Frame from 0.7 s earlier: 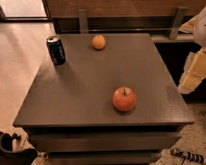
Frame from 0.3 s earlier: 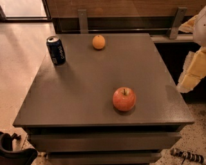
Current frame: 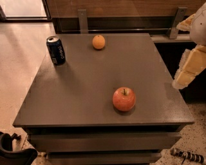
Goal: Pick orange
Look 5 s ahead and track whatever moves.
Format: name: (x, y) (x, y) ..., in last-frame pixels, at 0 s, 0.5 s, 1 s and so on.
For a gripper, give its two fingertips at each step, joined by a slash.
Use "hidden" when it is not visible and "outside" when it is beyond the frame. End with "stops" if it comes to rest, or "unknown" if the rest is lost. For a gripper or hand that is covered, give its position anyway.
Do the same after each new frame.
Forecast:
orange: (99, 42) (99, 42) (99, 42) (99, 42) (99, 42) (99, 42) (99, 42) (99, 42) (99, 42) (97, 43) (95, 43)
robot gripper: (176, 86)/(177, 27) (148, 65)/(161, 19) (132, 55)/(150, 15) (123, 50)/(143, 14) (113, 45)/(136, 12) (101, 46)/(121, 18) (92, 48)/(112, 24) (87, 50)/(107, 29) (86, 53)/(106, 35) (87, 50)/(99, 37) (88, 48)/(94, 39)

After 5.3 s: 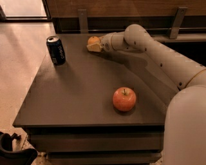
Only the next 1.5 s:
orange: (94, 43) (92, 42) (90, 30) (89, 19)
robot gripper: (88, 47)/(94, 40) (86, 47)/(92, 39) (84, 36)/(90, 28) (83, 26)/(89, 17)

